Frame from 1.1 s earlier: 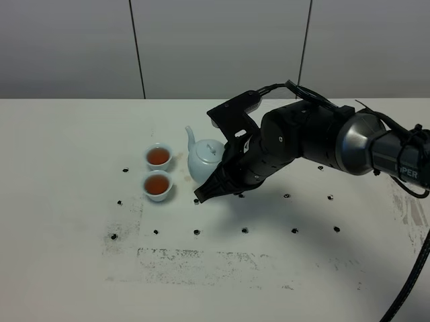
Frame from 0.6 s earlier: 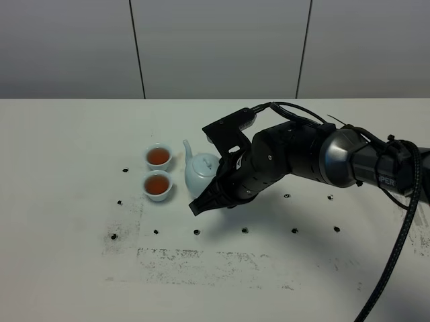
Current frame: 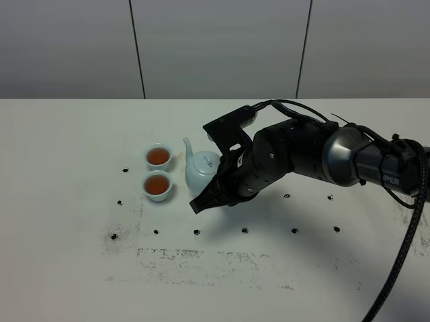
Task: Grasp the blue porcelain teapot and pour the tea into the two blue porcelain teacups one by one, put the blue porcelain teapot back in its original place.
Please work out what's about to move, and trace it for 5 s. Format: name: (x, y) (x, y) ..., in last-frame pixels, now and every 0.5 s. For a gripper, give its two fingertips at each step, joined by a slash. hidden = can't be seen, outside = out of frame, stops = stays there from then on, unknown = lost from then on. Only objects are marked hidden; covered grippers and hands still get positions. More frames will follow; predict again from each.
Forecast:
pale blue porcelain teapot: (204, 172) (236, 143) (277, 130) (289, 146) stops
black robot gripper: (217, 190)/(224, 186) (248, 160)/(255, 156) (286, 145)/(294, 143) (297, 162)/(304, 159) (295, 165)/(304, 162) (294, 165)/(305, 162) outside outside outside outside outside

